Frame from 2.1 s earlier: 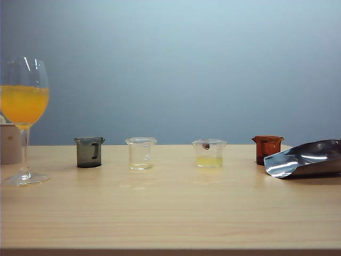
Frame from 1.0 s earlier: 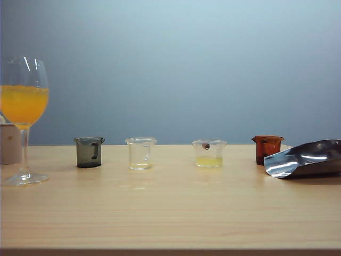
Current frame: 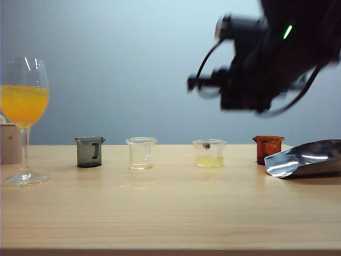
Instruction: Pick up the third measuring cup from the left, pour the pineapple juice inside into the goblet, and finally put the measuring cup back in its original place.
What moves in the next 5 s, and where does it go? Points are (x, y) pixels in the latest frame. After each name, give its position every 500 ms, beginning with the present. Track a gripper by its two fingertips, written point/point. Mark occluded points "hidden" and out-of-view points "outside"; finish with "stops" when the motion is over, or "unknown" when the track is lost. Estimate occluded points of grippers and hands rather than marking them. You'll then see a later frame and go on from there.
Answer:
clear measuring cup with wooden handle: (209, 153) (209, 153) (204, 152) (204, 152) (202, 133) (184, 74) (143, 44) (88, 43) (71, 47) (62, 44) (62, 40)
robot's left gripper: outside (60, 6)/(60, 6) (58, 11)/(58, 11) (54, 19)/(54, 19) (45, 16)/(45, 16) outside outside outside outside outside outside
robot's right gripper: (219, 108)/(221, 108) (181, 145)/(220, 147) (184, 152)/(219, 153) (184, 157)/(218, 158) (189, 156)/(211, 156) (165, 76)/(186, 79) (115, 19)/(138, 28) (65, 42)/(90, 50) (49, 51)/(75, 54) (47, 51)/(71, 46) (48, 49)/(71, 43)

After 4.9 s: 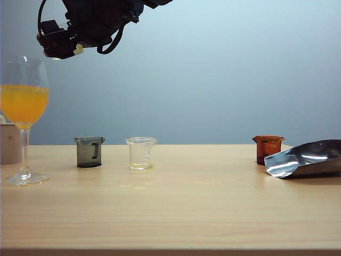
clear measuring cup with wooden handle: (63, 41) (59, 36) (54, 31) (47, 27) (44, 25) (42, 26) (41, 22) (39, 18) (92, 22) (165, 45) (196, 99)
robot's right gripper: (48, 49)/(71, 43) (48, 45)/(69, 35) (48, 45)/(64, 29) (46, 44)/(58, 23) (44, 42)/(51, 17) (46, 42)/(48, 15) (46, 43)/(41, 13) (43, 44)/(41, 15) (70, 26)/(96, 33) (150, 47)/(172, 52) (181, 107)/(206, 109)

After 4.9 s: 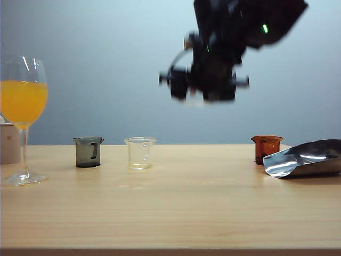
clear measuring cup with wooden handle: (196, 92) (198, 143) (204, 153) stops
robot's right gripper: (180, 94)/(204, 96) (178, 146)/(202, 148) (189, 159)/(213, 159) (183, 155)/(219, 155) (184, 155)/(221, 156) (215, 109)/(228, 110) (274, 31)/(276, 32) outside outside outside outside

